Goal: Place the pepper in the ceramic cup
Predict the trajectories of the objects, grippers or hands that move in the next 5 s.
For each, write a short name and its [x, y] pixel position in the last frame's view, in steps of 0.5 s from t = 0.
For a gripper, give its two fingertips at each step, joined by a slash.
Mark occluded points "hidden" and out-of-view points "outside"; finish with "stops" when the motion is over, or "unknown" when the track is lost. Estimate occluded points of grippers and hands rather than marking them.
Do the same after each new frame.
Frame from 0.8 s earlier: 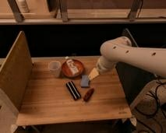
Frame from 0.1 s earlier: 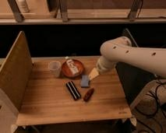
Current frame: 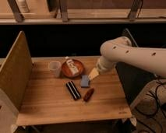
robot's right gripper: [91, 79]/[107, 70] [91, 79]/[107, 70] [91, 80]/[107, 71] [91, 80]/[106, 71] [92, 77]/[109, 73] [96, 76]/[113, 79] [92, 82]/[109, 85] [84, 91]/[101, 92] [85, 93]/[102, 93] [85, 96]/[102, 97] [86, 93]/[102, 94]

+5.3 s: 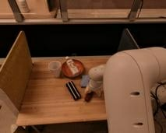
dark red pepper: [89, 95] [91, 95] [91, 89] [85, 79] [79, 75] [78, 75] [79, 68] [71, 60] [61, 54] [55, 54] [55, 54]
robot's right gripper: [87, 94]/[97, 95] [90, 94]/[92, 94] [92, 87]/[93, 87] [85, 77]/[86, 76] [78, 72]/[79, 71] [78, 72]/[78, 72] [79, 66]/[80, 66] [71, 58]/[72, 57] [58, 53]/[59, 53] [54, 54]/[54, 54] [52, 56]/[56, 52]

